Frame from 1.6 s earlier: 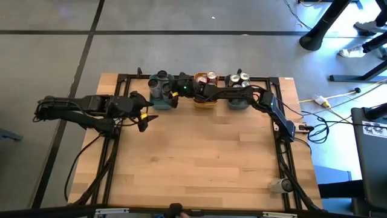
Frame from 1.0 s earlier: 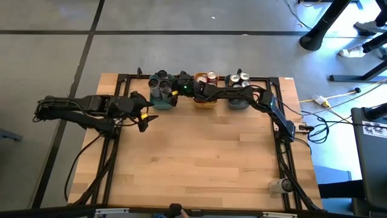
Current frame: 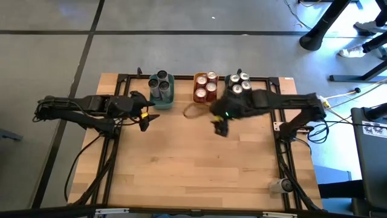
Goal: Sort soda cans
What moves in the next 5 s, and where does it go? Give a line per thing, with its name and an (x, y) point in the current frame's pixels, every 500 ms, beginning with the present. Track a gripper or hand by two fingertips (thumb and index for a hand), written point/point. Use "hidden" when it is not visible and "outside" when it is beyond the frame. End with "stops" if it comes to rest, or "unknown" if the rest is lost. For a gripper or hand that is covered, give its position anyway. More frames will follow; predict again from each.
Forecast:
gray can with black top: (281, 186) hidden hidden hidden hidden hidden hidden (225, 158) (203, 142) (186, 126) (182, 117)
robot's left gripper: (155, 105)/(159, 115) (159, 105)/(164, 116) (167, 109)/(171, 119) (168, 109)/(172, 119) (168, 110)/(172, 120) (168, 110)/(172, 120) (168, 110)/(172, 120) (168, 110)/(172, 120) (175, 119)/(176, 130) (175, 122)/(176, 131) (176, 119)/(178, 128)
robot's right gripper: (210, 121)/(214, 107) (242, 155)/(246, 140) (263, 181)/(268, 167) (285, 189)/(291, 175) (284, 190)/(291, 177) (283, 192)/(290, 179) (280, 190)/(285, 181) (250, 176)/(254, 166) (207, 146)/(210, 135) (192, 130)/(195, 119) (179, 120)/(182, 109)

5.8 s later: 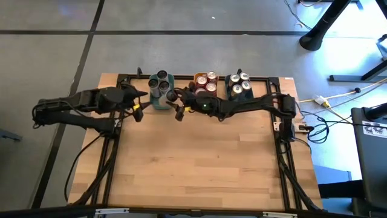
gray can with black top: (168, 99) (160, 95) stops
passer-by's hand: outside outside outside outside outside outside outside (291, 58)/(291, 64) (227, 52)/(230, 58) (151, 34)/(155, 40) (73, 14)/(77, 19)
robot's left gripper: (148, 94)/(152, 102) (147, 94)/(152, 103) (147, 94)/(152, 103) (148, 94)/(152, 102) (148, 95)/(152, 103) (148, 95)/(152, 103) (148, 95)/(152, 103) (148, 95)/(152, 103) (153, 101)/(154, 105) (157, 110)/(157, 110) (156, 110)/(156, 110)
robot's right gripper: (167, 100)/(171, 91) (157, 95)/(162, 86) (158, 97)/(162, 89) (160, 98)/(164, 90) (159, 101)/(163, 93) (158, 102)/(163, 92) (156, 100)/(162, 89) (158, 104)/(162, 91) (182, 106)/(183, 98) (200, 114)/(200, 113) (220, 112)/(220, 112)

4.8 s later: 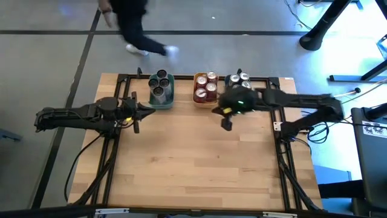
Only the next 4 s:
passer-by's hand: (105, 21)/(109, 27) (25, 4)/(28, 8) outside outside outside outside outside outside outside
robot's left gripper: (156, 110)/(156, 110) (156, 110)/(156, 110) (156, 114)/(156, 115) (153, 117)/(153, 117) stops
robot's right gripper: (212, 112)/(212, 112) (231, 117)/(231, 117) (238, 119)/(238, 119) (240, 121)/(240, 121) stops

